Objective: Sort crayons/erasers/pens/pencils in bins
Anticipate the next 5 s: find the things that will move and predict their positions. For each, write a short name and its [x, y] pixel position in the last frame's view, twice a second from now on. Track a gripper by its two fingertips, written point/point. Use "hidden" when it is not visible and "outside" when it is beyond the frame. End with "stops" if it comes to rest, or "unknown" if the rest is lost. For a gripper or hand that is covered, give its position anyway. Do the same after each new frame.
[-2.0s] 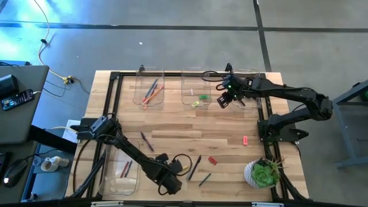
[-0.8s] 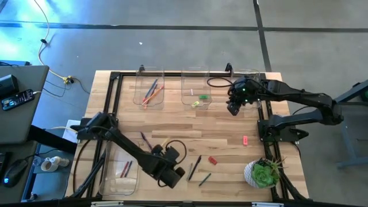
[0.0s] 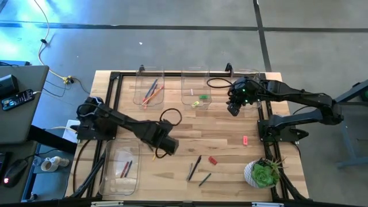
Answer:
robot's left gripper: [162, 136]/[165, 138] [160, 142]/[163, 145] [158, 142]/[161, 145] [157, 144]/[161, 146] [160, 146]/[161, 147] [160, 146]/[161, 147] [159, 137]/[160, 137] [155, 107]/[156, 107] [148, 84]/[148, 84] [149, 86]/[149, 86] [149, 89]/[150, 90]
robot's right gripper: [227, 103]/[229, 100] [227, 103]/[229, 100] [226, 103]/[229, 99] [226, 102]/[229, 99] [226, 102]/[229, 99] [226, 102]/[229, 99] [227, 103]/[230, 99] [227, 103]/[230, 99] [226, 101]/[229, 99] [223, 110]/[226, 108] [215, 132]/[219, 130]

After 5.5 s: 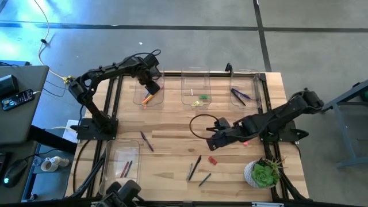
red eraser: [213, 160] [213, 160] [213, 160] hidden hidden hidden hidden hidden hidden hidden [197, 87]
robot's left gripper: [148, 85]/[151, 88] [152, 84]/[154, 87] [148, 95]/[150, 98] [148, 103]/[150, 106] [149, 107]/[151, 110] [148, 105]/[151, 109] [148, 105]/[151, 109] [149, 105]/[151, 109] [148, 105]/[151, 108] [147, 105]/[153, 108] [152, 118]/[158, 119]
robot's right gripper: [211, 141]/[214, 139] [214, 147]/[218, 144] [213, 154]/[218, 150] [212, 160]/[217, 154] [211, 163]/[216, 157] [212, 162]/[214, 160] [211, 159]/[212, 158] [204, 142]/[205, 141] [194, 115]/[195, 114] [194, 91]/[195, 89] [197, 88]/[198, 87]

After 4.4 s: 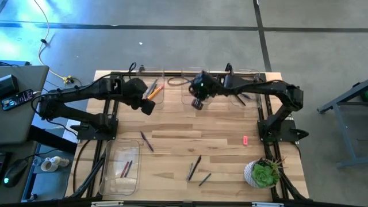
red eraser: hidden [197, 87] [197, 87] [190, 91] stops
dark purple pen: [147, 142] [147, 142] [147, 142] [147, 142] [147, 142] [147, 142] [147, 142] [147, 142] [157, 138] [175, 129] [188, 116]
robot's left gripper: [147, 104]/[152, 107] [151, 115]/[157, 117] [152, 129]/[158, 129] [146, 134]/[152, 133] [138, 135]/[144, 135] [141, 138]/[147, 137] [145, 136]/[147, 135] [146, 135]/[147, 135] [156, 133]/[157, 133] [177, 125]/[177, 125] [190, 110]/[191, 110]
robot's right gripper: [193, 94]/[194, 93] [197, 88]/[197, 87] [198, 88]/[198, 86] [198, 89]/[199, 84] [198, 90]/[200, 84] [198, 89]/[199, 84] [201, 87]/[203, 81] [209, 85]/[211, 79] [210, 99]/[211, 94] [208, 118]/[208, 112] [202, 120]/[204, 115]

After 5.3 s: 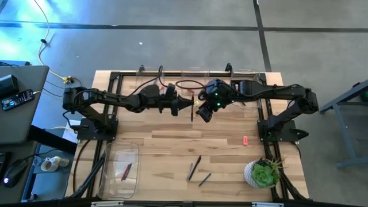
dark purple pen: [192, 108] [193, 105] [193, 104] hidden hidden hidden [239, 99] hidden hidden [237, 99] [237, 99]
robot's left gripper: [193, 103]/[194, 103] [194, 99]/[194, 99] [194, 98]/[194, 99] [193, 96]/[194, 100] [188, 97]/[191, 102] [183, 99]/[186, 103] [169, 98]/[172, 101] [166, 97]/[168, 101] [165, 98]/[167, 102] [165, 100]/[168, 104] [166, 102]/[168, 106]
robot's right gripper: [196, 113]/[199, 110] [191, 105]/[194, 102] [192, 104]/[193, 103] [198, 103]/[198, 102] [227, 83]/[227, 83] [241, 86]/[241, 86] [240, 98]/[242, 96] [236, 100]/[242, 98] [234, 118]/[240, 117] [233, 132]/[239, 131] [240, 141]/[246, 141]

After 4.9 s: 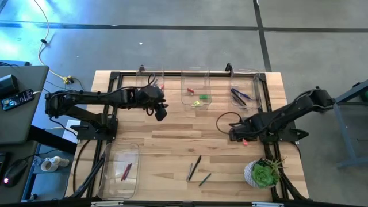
pink eraser: [245, 140] [245, 140] [245, 140] [240, 134] [226, 119] [213, 103] [207, 89] [199, 91] [193, 96] stops
robot's left gripper: [166, 101]/[168, 105] [166, 102]/[169, 105] [167, 101]/[169, 104] [164, 101]/[166, 104] [164, 101]/[166, 104] [164, 101]/[166, 104] [164, 101]/[166, 105] [160, 104]/[162, 108] [153, 108]/[155, 112] [153, 114]/[155, 118] [153, 114]/[156, 117]
robot's right gripper: [239, 140]/[245, 140] [242, 141]/[248, 141] [243, 142]/[249, 142] [243, 141]/[245, 141] [219, 137]/[220, 137] [204, 107]/[204, 107] [208, 91]/[209, 90] [201, 90]/[202, 90] [197, 93]/[201, 90] [197, 119]/[199, 114] [204, 147]/[200, 141]

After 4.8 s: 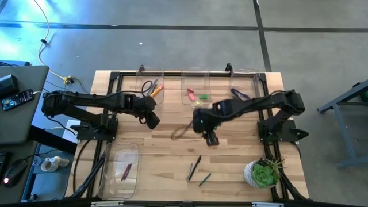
black pen: [195, 168] [195, 168] [195, 168] [195, 167] [201, 166] hidden hidden hidden hidden hidden [240, 88]
gray crayon: [190, 171] [190, 171] [190, 171] [190, 171] [184, 169] [180, 167] [180, 167] [180, 167] [180, 167] [180, 167] hidden
robot's left gripper: [153, 114]/[156, 117] [153, 116]/[156, 119] [153, 118]/[156, 121] [153, 118]/[156, 121] [153, 118]/[156, 121] [153, 117]/[156, 120] [160, 113]/[162, 117] [168, 102]/[170, 107] [178, 117]/[181, 122] [180, 141]/[183, 144] [177, 154]/[181, 157]
robot's right gripper: [202, 137]/[200, 130] [204, 159]/[199, 153] [202, 162]/[198, 157] [201, 161]/[199, 160] [205, 159]/[205, 159] [200, 139]/[200, 139] [215, 93]/[215, 93] [243, 79]/[243, 79] [252, 84]/[252, 84] [248, 87]/[249, 86] [246, 87]/[250, 85]

